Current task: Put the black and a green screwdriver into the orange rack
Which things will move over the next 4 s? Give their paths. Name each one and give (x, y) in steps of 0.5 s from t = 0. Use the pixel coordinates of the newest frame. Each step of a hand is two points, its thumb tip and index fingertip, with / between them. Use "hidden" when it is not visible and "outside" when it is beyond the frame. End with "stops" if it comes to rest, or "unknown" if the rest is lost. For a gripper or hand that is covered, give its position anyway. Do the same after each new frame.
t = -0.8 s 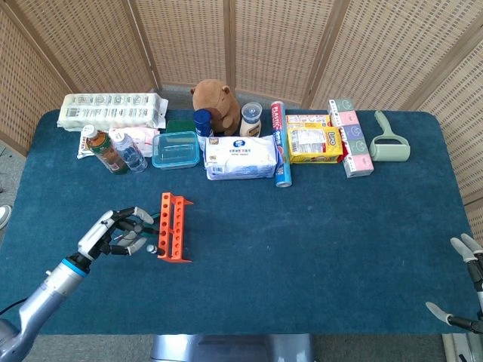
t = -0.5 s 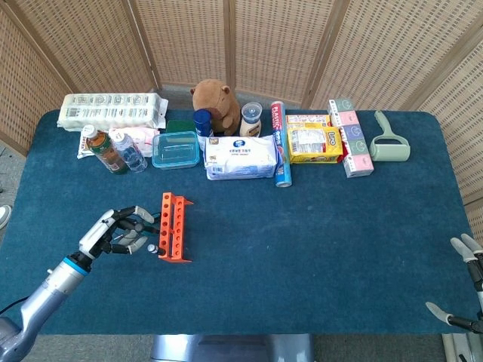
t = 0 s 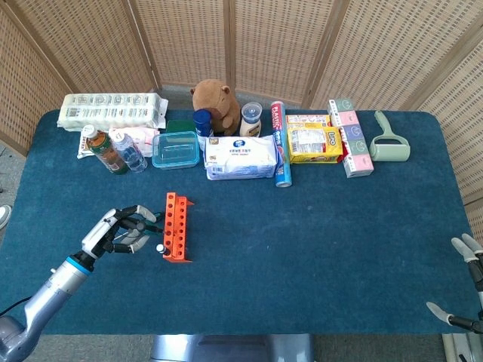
dark green screwdriver: (152, 228) (149, 229) (153, 228) (153, 227) (157, 226) (166, 227) stops
left robot hand: (149, 236)/(155, 220) (147, 237)/(154, 221) (149, 237)/(157, 220) (149, 236)/(156, 220) (152, 233)/(160, 216) (160, 234)/(170, 216) (154, 232)/(162, 210) (130, 240)/(133, 195) (82, 252)/(78, 192)

